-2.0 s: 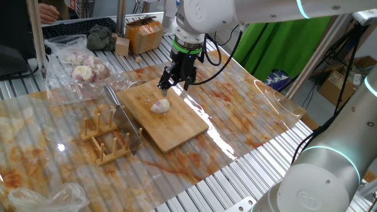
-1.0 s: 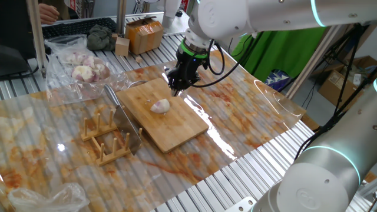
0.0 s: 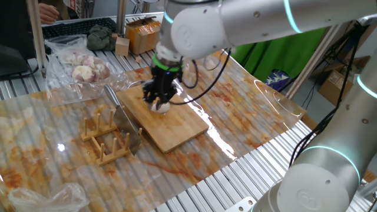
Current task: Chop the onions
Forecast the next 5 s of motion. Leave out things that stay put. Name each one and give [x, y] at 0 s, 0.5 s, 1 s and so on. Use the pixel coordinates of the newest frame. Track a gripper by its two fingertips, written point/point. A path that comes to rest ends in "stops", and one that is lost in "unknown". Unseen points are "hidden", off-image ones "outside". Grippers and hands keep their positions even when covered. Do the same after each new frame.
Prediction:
gripper: [151, 108]/[156, 108] [138, 112]/[148, 113] [129, 115]/[141, 116] [127, 115]/[139, 115] [127, 115]/[139, 116] [127, 115]/[138, 116] [127, 115]/[139, 116] [127, 116]/[138, 115] [125, 118]/[134, 118] [122, 119]/[133, 119] [120, 123]/[131, 123]

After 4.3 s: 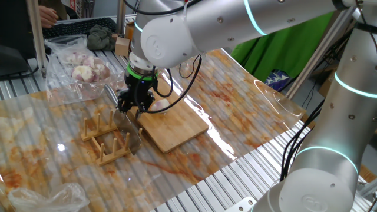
steel cleaver: [125, 122] [125, 122] [125, 122] [125, 122] [125, 122] [125, 122] [125, 122] [125, 122] [124, 121] [124, 112] [126, 98]
gripper: [125, 118]/[134, 118] [121, 121]/[132, 121] [119, 125]/[130, 125] [119, 128]/[129, 128] [118, 130]/[129, 130] [118, 130]/[128, 130] [119, 131]/[128, 131] [122, 131]/[123, 131] [121, 131]/[122, 131] [120, 126]/[120, 126] [123, 110]/[124, 110]

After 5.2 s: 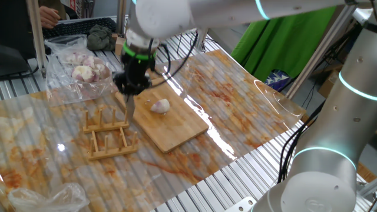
steel cleaver: [127, 92] [135, 88] [143, 84] [149, 82] [153, 81] [152, 81] [152, 82] [150, 83] [155, 87] [159, 91] [158, 93]
gripper: [126, 101]/[126, 101] [131, 93]/[132, 93] [141, 90]/[142, 90] [150, 88]/[150, 88] [150, 87]/[150, 87] [150, 88]/[150, 88] [150, 88]/[150, 88] [150, 88]/[151, 88] [154, 91]/[154, 91] [157, 95]/[158, 95] [157, 98]/[157, 98]

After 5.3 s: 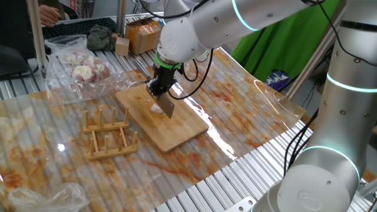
steel cleaver: [158, 94] [158, 95] [159, 97] [159, 98] [160, 100] [159, 101] [158, 102] [158, 101] [158, 98] [161, 97] [162, 98]
gripper: [156, 98]/[156, 98] [157, 100]/[157, 100] [157, 101]/[157, 101] [156, 105]/[156, 105] [157, 104]/[157, 104] [156, 107]/[156, 107] [155, 106]/[155, 106] [155, 106]/[155, 106] [157, 102]/[157, 102] [160, 102]/[161, 102] [161, 102]/[161, 102]

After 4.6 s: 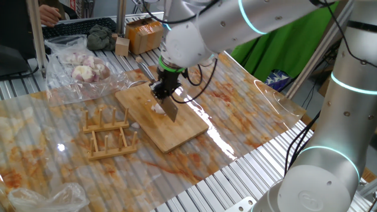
steel cleaver: [161, 97] [163, 98] [162, 105] [162, 105] [163, 106] [164, 101] [167, 98] [167, 100] [167, 104] stops
gripper: [161, 102]/[161, 102] [161, 103]/[162, 103] [160, 109]/[160, 109] [161, 110]/[161, 110] [161, 110]/[161, 110] [163, 104]/[163, 104] [167, 101]/[167, 101] [166, 106]/[166, 106] [165, 110]/[165, 109] stops

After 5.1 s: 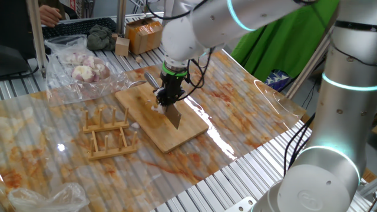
steel cleaver: [167, 106] [165, 106] [167, 101] [170, 99] [173, 97] [171, 102] [170, 106] [170, 107] [171, 104] [172, 102] [173, 99]
gripper: [164, 111]/[164, 111] [163, 110]/[163, 110] [165, 106]/[166, 106] [169, 101]/[169, 101] [170, 101]/[171, 101] [171, 103]/[171, 103] [168, 111]/[168, 111] [168, 111]/[168, 111] [167, 112]/[168, 112] [167, 108]/[167, 107] [171, 103]/[171, 103]

